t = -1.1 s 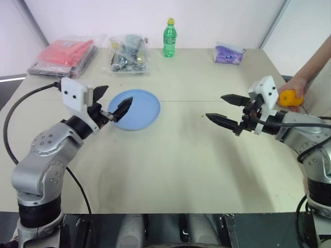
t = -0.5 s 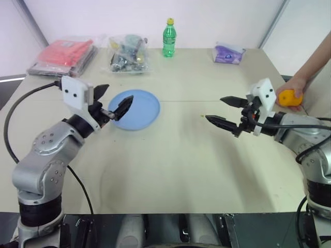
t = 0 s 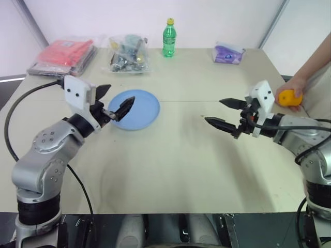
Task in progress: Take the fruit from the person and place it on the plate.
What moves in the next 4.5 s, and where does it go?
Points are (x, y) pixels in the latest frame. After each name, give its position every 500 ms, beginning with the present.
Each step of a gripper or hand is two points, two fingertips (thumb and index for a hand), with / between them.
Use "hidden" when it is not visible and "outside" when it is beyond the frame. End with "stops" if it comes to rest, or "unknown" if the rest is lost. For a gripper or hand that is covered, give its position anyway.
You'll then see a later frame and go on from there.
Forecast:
orange fruit: (290, 98) (253, 83) (207, 65) (179, 52) (178, 52) (176, 57) (164, 72) (151, 86) (139, 104) (140, 112)
left gripper: (111, 85)/(135, 97) (112, 85)/(136, 97) (114, 86)/(137, 98) (114, 86)/(137, 98) (114, 85)/(137, 97) (111, 85)/(135, 98) (98, 90)/(124, 102) (85, 96)/(112, 107) (80, 102)/(107, 112) (82, 101)/(108, 112)
right gripper: (204, 118)/(219, 101) (197, 100)/(214, 89) (189, 78)/(208, 73) (181, 62)/(202, 63) (172, 57)/(192, 60) (164, 56)/(184, 57) (154, 72)/(171, 70) (143, 88)/(159, 83) (137, 98)/(153, 90) (148, 93)/(164, 83)
hand on the left: (297, 97)/(276, 98) (260, 82)/(239, 84) (214, 63)/(193, 65) (186, 50)/(165, 52) (186, 49)/(163, 52) (191, 54)/(170, 56) (215, 69)/(200, 68) (238, 84)/(231, 80) (251, 91)/(246, 86) (253, 92)/(247, 86)

